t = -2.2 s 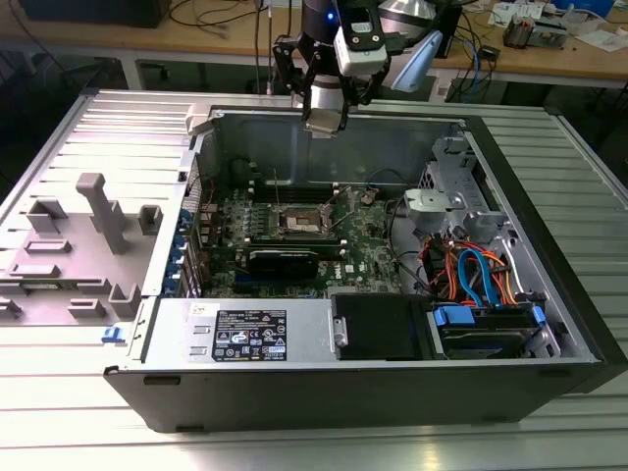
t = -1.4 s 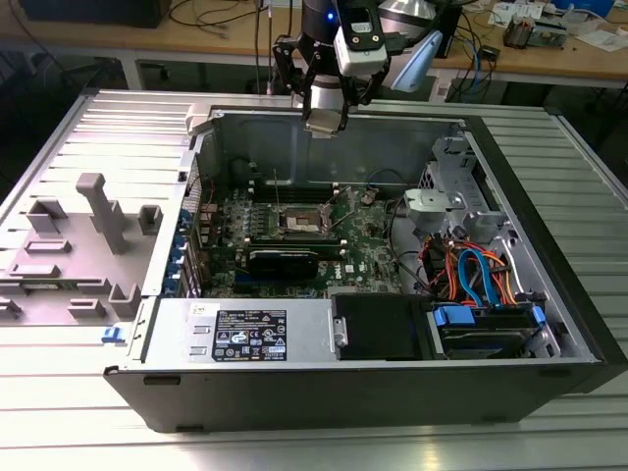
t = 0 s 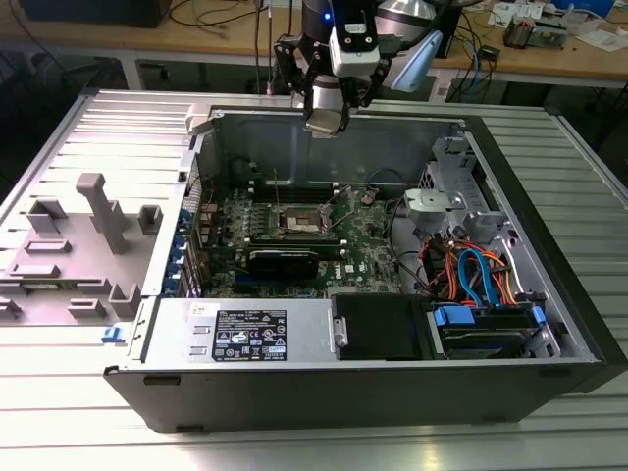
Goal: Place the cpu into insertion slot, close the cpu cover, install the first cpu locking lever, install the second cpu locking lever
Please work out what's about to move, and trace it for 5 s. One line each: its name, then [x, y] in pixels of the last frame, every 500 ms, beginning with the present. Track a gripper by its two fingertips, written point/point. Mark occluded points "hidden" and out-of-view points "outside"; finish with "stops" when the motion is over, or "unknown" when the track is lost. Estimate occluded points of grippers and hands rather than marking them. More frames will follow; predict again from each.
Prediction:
gripper: [341, 126]/[310, 118] [342, 128]/[311, 119] [342, 130]/[312, 120] [342, 132]/[314, 120] [342, 134]/[315, 121] [342, 135]/[316, 122] stops

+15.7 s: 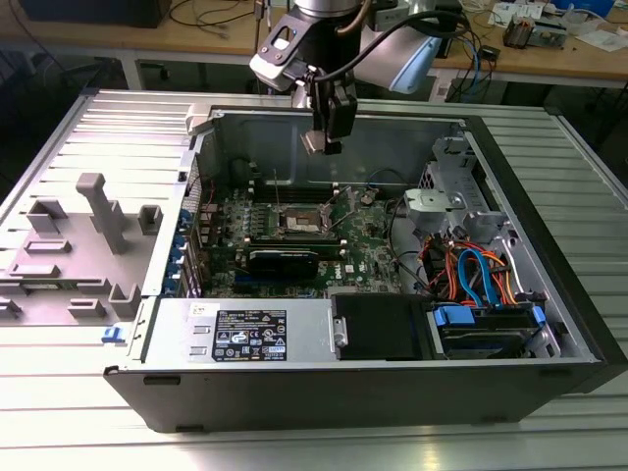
silver cpu chip: [318, 141] [318, 142] [318, 144] [318, 147] [316, 153] [316, 158] stops
gripper: [331, 152]/[321, 133] [330, 153]/[321, 134] [330, 155]/[321, 135] [330, 158]/[320, 139] [329, 163]/[319, 144] [328, 169]/[318, 150] stops

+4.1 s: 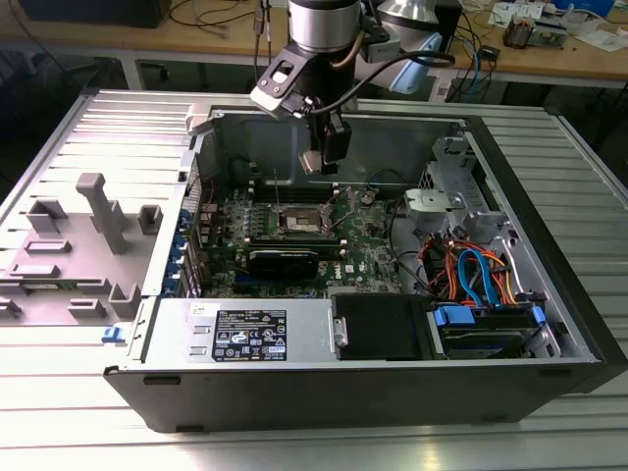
silver cpu chip: [316, 161] [316, 162] [316, 163] [316, 165] [315, 167] [315, 169] [315, 169] [315, 169] [312, 175] [309, 181] [309, 183]
gripper: [327, 172]/[318, 153] [327, 173]/[318, 153] [327, 173]/[318, 154] [327, 174]/[318, 155] [326, 179]/[318, 159] [326, 180]/[318, 160] [326, 180]/[318, 160] [326, 180]/[318, 160] [319, 188]/[314, 168] [315, 194]/[312, 174] [314, 196]/[312, 177]

